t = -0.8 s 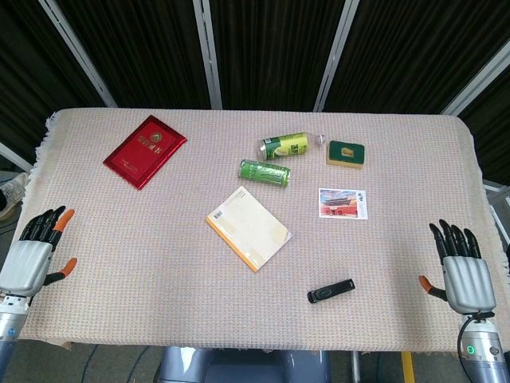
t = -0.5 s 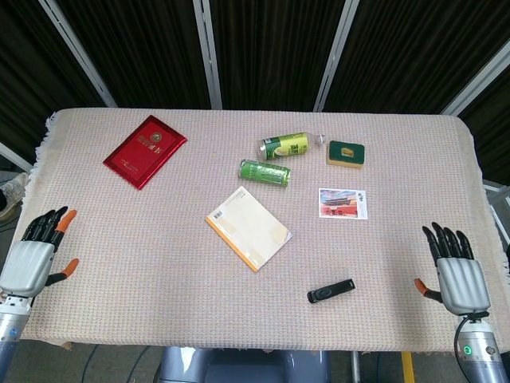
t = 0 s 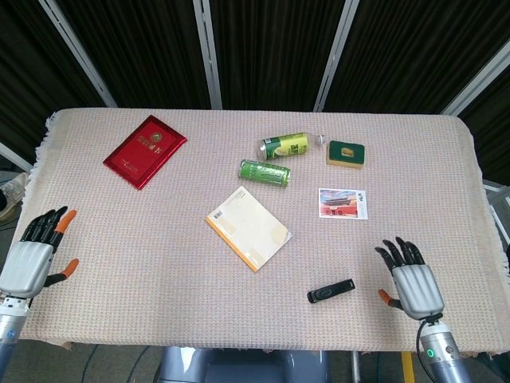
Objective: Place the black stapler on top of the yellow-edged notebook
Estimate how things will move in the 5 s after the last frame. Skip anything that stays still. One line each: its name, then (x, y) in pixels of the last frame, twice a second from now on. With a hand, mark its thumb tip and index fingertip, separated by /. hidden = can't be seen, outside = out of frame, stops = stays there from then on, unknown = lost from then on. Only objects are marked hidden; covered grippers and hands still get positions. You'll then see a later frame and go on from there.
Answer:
black stapler: (331, 290) (331, 290) (331, 290) (331, 292) (330, 291) (322, 281) (303, 266) (278, 255) (258, 244) (246, 237) (246, 232)
right robot hand: (380, 291)/(376, 248) (355, 300)/(347, 266) (337, 305)/(330, 274) (332, 303)/(328, 280) (327, 300)/(326, 282) (320, 290)/(319, 273) (302, 275)/(299, 258) (278, 263)/(275, 247) (259, 252)/(254, 236) (246, 245)/(242, 229) (245, 239)/(241, 224)

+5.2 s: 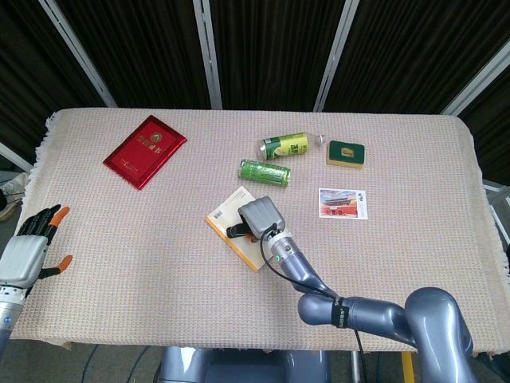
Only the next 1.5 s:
right robot hand: (247, 235)/(243, 220) (250, 230)/(242, 207) (270, 230)/(255, 188) (326, 230)/(317, 183)

